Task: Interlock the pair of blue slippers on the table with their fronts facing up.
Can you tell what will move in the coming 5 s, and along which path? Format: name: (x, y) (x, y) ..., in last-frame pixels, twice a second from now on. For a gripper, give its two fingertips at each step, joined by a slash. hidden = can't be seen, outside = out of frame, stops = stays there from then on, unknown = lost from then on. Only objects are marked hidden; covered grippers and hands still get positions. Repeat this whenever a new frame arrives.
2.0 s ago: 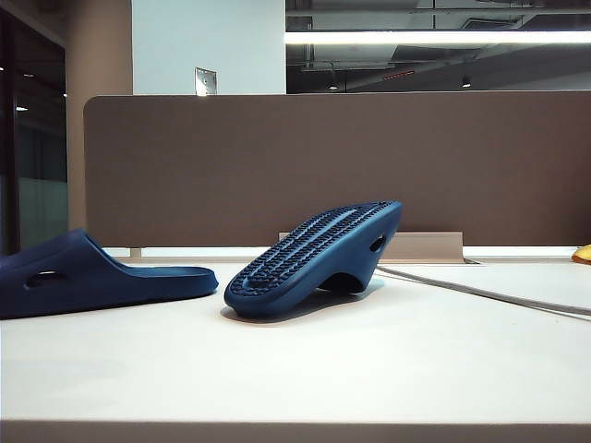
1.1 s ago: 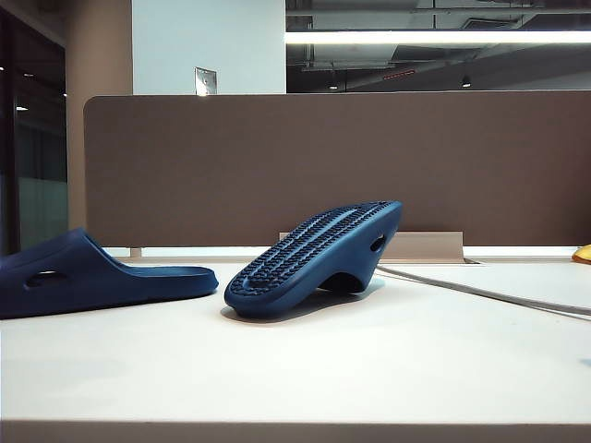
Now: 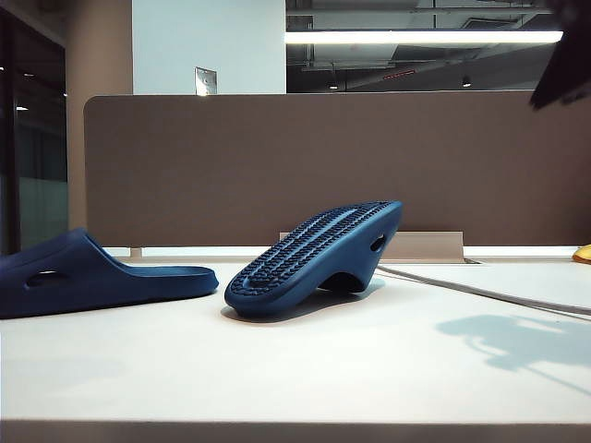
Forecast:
blue slipper: (316, 256) (316, 256) (316, 256) (316, 256) (316, 256) (316, 256) (316, 256) (315, 256) (312, 254) (320, 234) (338, 200)
robot's right gripper: (538, 98)/(564, 94) (450, 125)/(477, 129) (381, 152)/(407, 180) (390, 191)/(412, 223) (384, 192)/(405, 230) (378, 197)/(398, 234) (376, 202)/(393, 231) (378, 206)/(388, 222) (373, 203)/(377, 211) (370, 172)/(372, 178) (370, 105)/(373, 110)

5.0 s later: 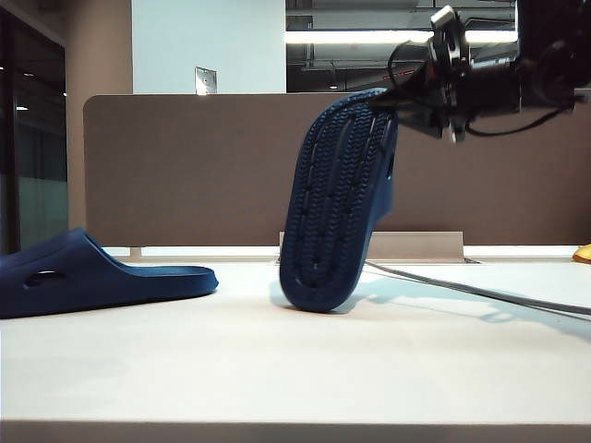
blue slipper: (339, 198) (372, 181) (412, 158) (381, 171) (366, 184) (367, 210) (360, 237) (356, 254) (358, 259) (363, 271) (360, 275)
robot's right gripper: (371, 103)/(373, 108) (391, 105)/(395, 106) (405, 64)/(408, 65) (348, 90)/(350, 88) (328, 112)/(331, 111) (322, 160)/(325, 158) (283, 229)/(285, 225) (279, 258)/(282, 255) (284, 272)/(288, 269) (285, 305)/(304, 289) (225, 250)/(256, 256)

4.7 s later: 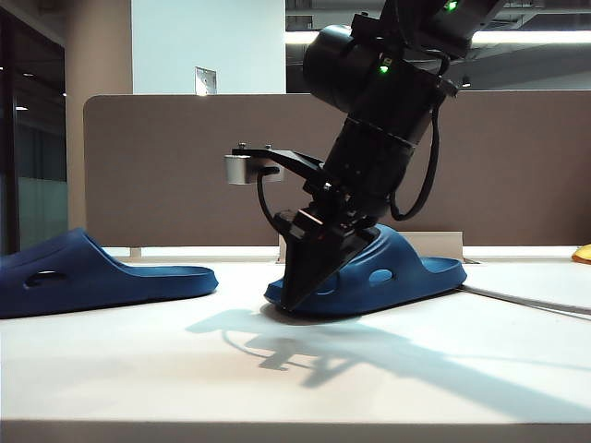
blue slipper: (85, 280) (85, 280) (85, 280) (85, 280) (85, 280) (85, 280) (85, 280) (85, 280) (85, 280) (93, 278) (103, 270)
robot's right gripper: (283, 308)/(303, 293) (204, 192)/(235, 206) outside/(252, 2) outside outside/(390, 11) (399, 10)/(415, 23) (397, 39)/(413, 54) (397, 35)/(411, 52) (397, 35)/(412, 53) (397, 39)/(411, 56) (397, 72)/(413, 88)

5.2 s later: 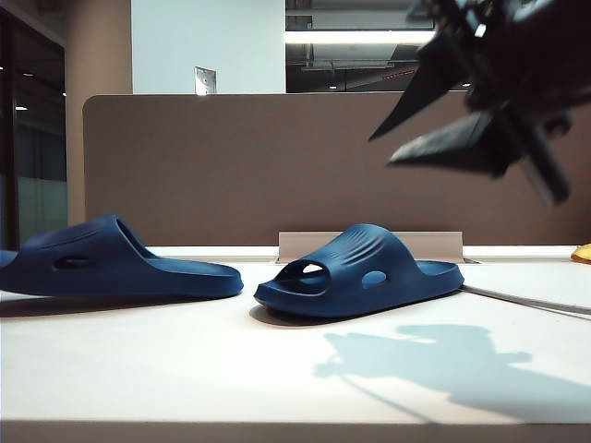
blue slipper: (356, 275) (356, 275) (356, 275) (356, 275) (356, 275) (356, 275) (362, 275) (373, 275) (384, 276) (358, 280) (329, 285)
blue slipper: (107, 265) (106, 261) (109, 259) (110, 259) (115, 259) stops
robot's left gripper: outside outside (1, 263)/(6, 257) (3, 261)/(7, 255) (15, 260)/(20, 255) stops
robot's right gripper: (375, 135)/(389, 154) (287, 222)/(294, 257) (246, 241)/(263, 269) (232, 269)/(260, 265) (282, 265)/(304, 234) (256, 301)/(274, 265) (275, 323)/(285, 283) (288, 303)/(292, 283) (322, 308)/(325, 296) (241, 317)/(244, 302) (280, 344)/(279, 329)

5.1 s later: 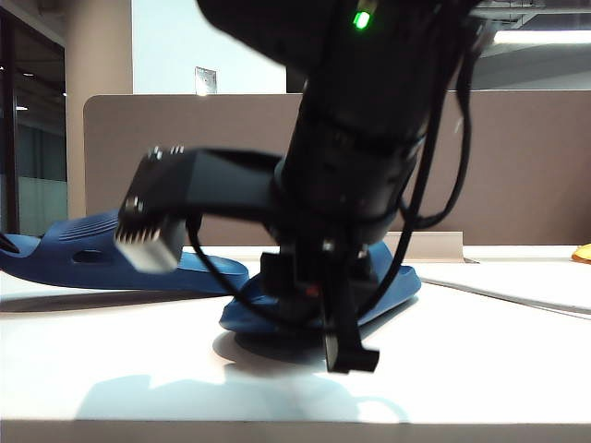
blue slipper: (325, 286) (335, 288) (336, 298) (327, 297) (363, 281) stops
blue slipper: (115, 258) (115, 258) (115, 258) (115, 258) (115, 258) (115, 258) (115, 258) (115, 258) (123, 257) stops
robot's left gripper: (14, 257)/(19, 252) (14, 257)/(19, 252) (14, 259)/(18, 254) (14, 259)/(18, 254) (14, 259)/(18, 254) (14, 259)/(18, 254) (14, 259)/(18, 254) (14, 259)/(19, 254) (21, 258)/(25, 253) (26, 257)/(30, 251) (26, 256)/(31, 251)
robot's right gripper: (281, 339)/(281, 324) (309, 342)/(311, 324) (341, 365)/(345, 343) (368, 370)/(375, 340) (419, 327)/(438, 300) (427, 334)/(452, 312) (388, 191)/(435, 208) (351, 156)/(392, 201) (382, 204)/(438, 261) (389, 215)/(441, 272) (390, 255)/(444, 311)

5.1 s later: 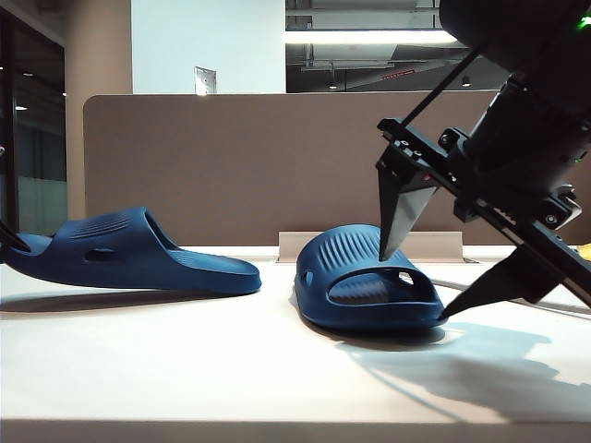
blue slipper: (367, 281) (366, 280) (364, 279) (361, 279) (356, 274) (371, 238) (393, 168) (399, 161) (396, 178) (405, 217) (402, 220)
blue slipper: (127, 257) (127, 257) (127, 257) (127, 257) (129, 255) (137, 241) (146, 221) (167, 213) (203, 209) (217, 239) (231, 239)
robot's left gripper: (26, 256)/(31, 251) (26, 256)/(31, 251) (26, 256)/(31, 250) (26, 256)/(31, 250) (27, 255)/(31, 250) (37, 234)/(41, 229) (43, 219)/(45, 214) (49, 203)/(50, 197) (90, 207)/(91, 200) (111, 211)/(112, 204) (112, 193)/(112, 186)
robot's right gripper: (387, 261)/(442, 317) (383, 281)/(424, 325) (381, 292)/(423, 339) (382, 300)/(416, 340) (404, 322)/(410, 328) (445, 244)/(452, 248) (491, 152)/(496, 157) (522, 153)/(527, 160) (540, 181)/(545, 187) (539, 215)/(545, 220) (507, 202)/(511, 208)

